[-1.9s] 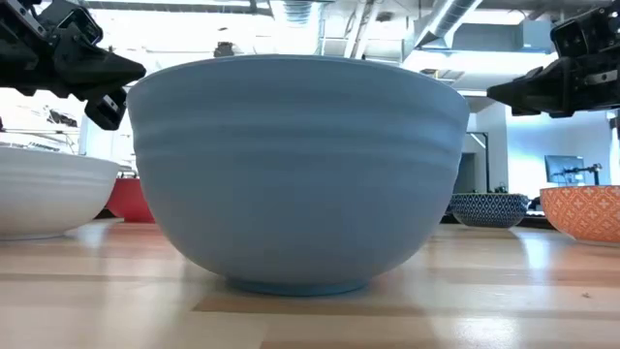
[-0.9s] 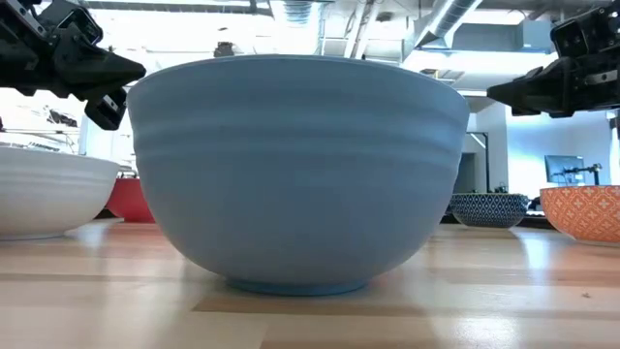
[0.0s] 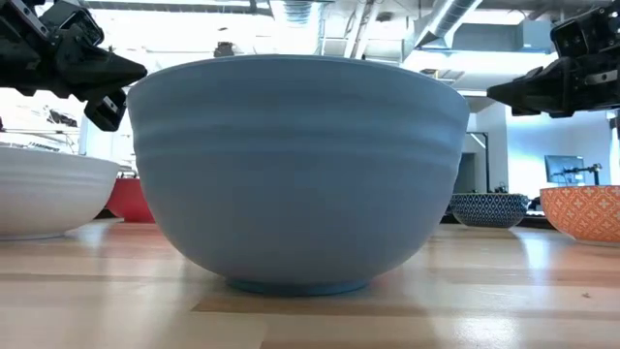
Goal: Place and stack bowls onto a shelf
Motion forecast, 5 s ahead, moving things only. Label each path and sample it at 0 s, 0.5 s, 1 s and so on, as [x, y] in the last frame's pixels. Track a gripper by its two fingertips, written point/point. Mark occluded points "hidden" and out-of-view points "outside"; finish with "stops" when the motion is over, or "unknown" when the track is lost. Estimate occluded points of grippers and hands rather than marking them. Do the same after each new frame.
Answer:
robot's left gripper: [141, 74]/[141, 74] [142, 74]/[142, 74] [149, 79]/[147, 75] [154, 82]/[150, 68] [155, 70]/[158, 59] [151, 93]/[161, 88] [140, 119]/[163, 115] [119, 154]/[146, 155] [94, 170]/[123, 176] [83, 197]/[107, 200] [101, 194]/[102, 194]
robot's right gripper: [488, 97]/[486, 97] [484, 74]/[482, 76] [475, 100]/[475, 105] [474, 74]/[473, 91] [447, 58]/[449, 75] [424, 17]/[427, 33] [417, 56]/[423, 70] [419, 80]/[426, 93] [424, 93]/[433, 104] stops

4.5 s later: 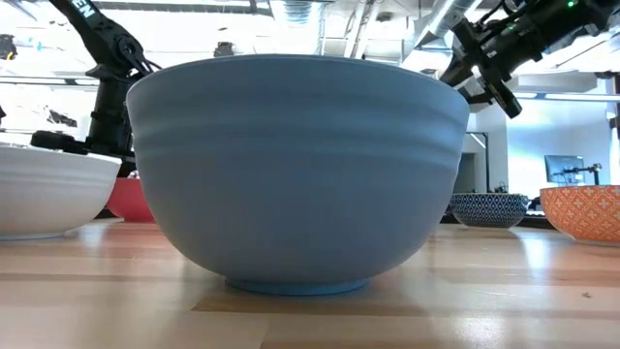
plain red bowl: [140, 200] [148, 199] [128, 148] hidden hidden hidden hidden hidden hidden hidden hidden
robot's left gripper: [83, 197]/[107, 200] [101, 194]/[102, 194] [99, 135]/[99, 135] [183, 48]/[183, 48] [232, 96]/[232, 96] [238, 130]/[238, 130] [234, 130]/[235, 130] [235, 122]/[243, 120] [242, 73]/[249, 70] outside outside
robot's right gripper: [426, 96]/[434, 106] [426, 97]/[431, 103] [425, 92]/[428, 96] [416, 84]/[418, 88] [415, 76]/[418, 80] [417, 77]/[420, 82] [418, 81]/[421, 86] [417, 81]/[420, 85] [418, 71]/[421, 75] outside/[406, 2] outside

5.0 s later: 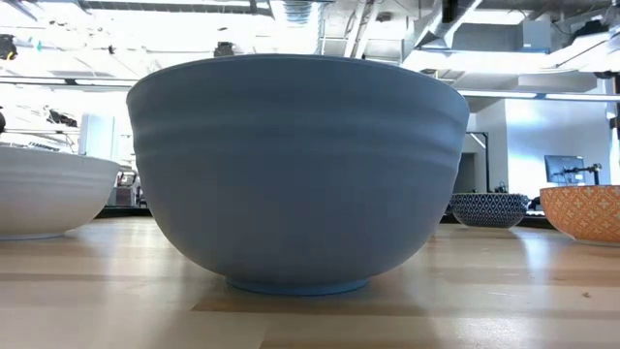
light blue bowl: [298, 172] [298, 172] [298, 172] [311, 168] [325, 165] [334, 131] [342, 97] [298, 50] [290, 22] [271, 19] [228, 15]
robot's left gripper: outside outside [188, 9]/outside [188, 50]/[183, 34] [182, 63]/[177, 48] [184, 62]/[179, 46] [218, 48]/[214, 23] [259, 46]/[256, 13] [260, 68]/[261, 58] [266, 57]/[266, 57] [221, 33]/[221, 33]
robot's right gripper: outside outside/[357, 6] [346, 41]/[361, 64] [398, 153]/[443, 183] [388, 191]/[421, 208] [407, 210]/[410, 212] [403, 155]/[404, 155] [352, 81]/[353, 82] [342, 51]/[343, 52] [332, 29]/[346, 38] outside

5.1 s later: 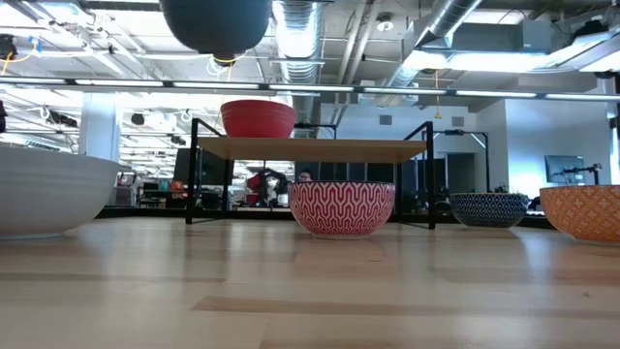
light blue bowl: [216, 14] [244, 57] [256, 92] [255, 95] [253, 103] stops
robot's left gripper: [217, 31]/[217, 31] [236, 64]/[236, 64] [238, 98]/[238, 98] [242, 97]/[242, 97] [240, 105]/[246, 102] [240, 99]/[252, 95] [243, 106]/[256, 104] [227, 103]/[240, 103] [230, 63]/[244, 61] [224, 47]/[238, 44] [172, 63]/[181, 52]
robot's right gripper: outside outside outside outside/[278, 4] outside outside/[340, 3] outside/[354, 4] [353, 16]/[350, 30] outside/[348, 13] outside/[328, 12] [291, 22]/[299, 39]

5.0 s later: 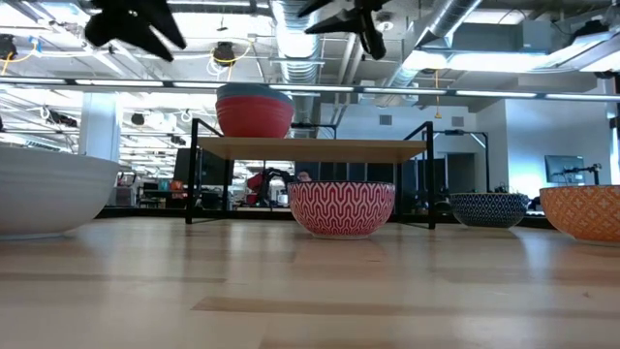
white bowl: [21, 191] [21, 191] [21, 191] [21, 191] [35, 188] [57, 183] [106, 175] [100, 153] [115, 145] [126, 147] [130, 124]
robot's left gripper: [175, 60]/[185, 49] [115, 105]/[123, 97] [86, 110]/[96, 102] [69, 110]/[78, 104] [63, 108]/[72, 101] [58, 106]/[67, 98] [60, 112]/[68, 104] [80, 116]/[84, 108] [81, 104]/[87, 97] [107, 99]/[115, 89] [105, 109]/[109, 103]
robot's right gripper: [295, 18]/[302, 35] [221, 80]/[235, 97] [143, 121]/[163, 140] [109, 157]/[144, 184] [119, 181]/[153, 202] [147, 201]/[154, 204] [198, 174]/[200, 175] [194, 155]/[196, 156] [206, 143]/[209, 144] [209, 145]/[211, 146] [203, 110]/[206, 111]

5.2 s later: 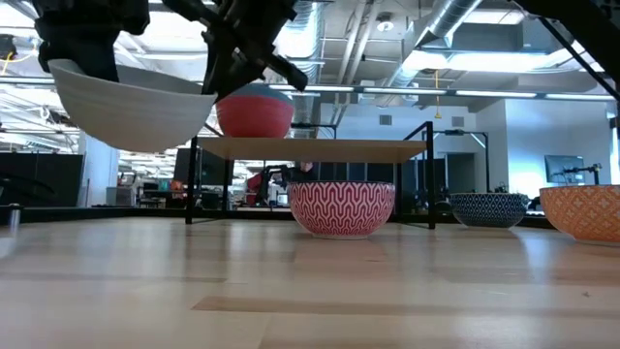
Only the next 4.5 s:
white bowl: [132, 109] [125, 94] [147, 61] [214, 32] [251, 58] [257, 86] [253, 95] stops
robot's left gripper: [108, 110]/[112, 105] [116, 108]/[116, 108] [147, 67]/[147, 67] [202, 39]/[202, 39] [236, 63]/[236, 63] [239, 93]/[239, 93] [231, 98]/[239, 94] [232, 80]/[243, 76] [236, 103]/[247, 102] [234, 67]/[244, 64]
robot's right gripper: [205, 98]/[208, 99] [197, 73]/[206, 79] outside outside outside outside outside outside outside outside

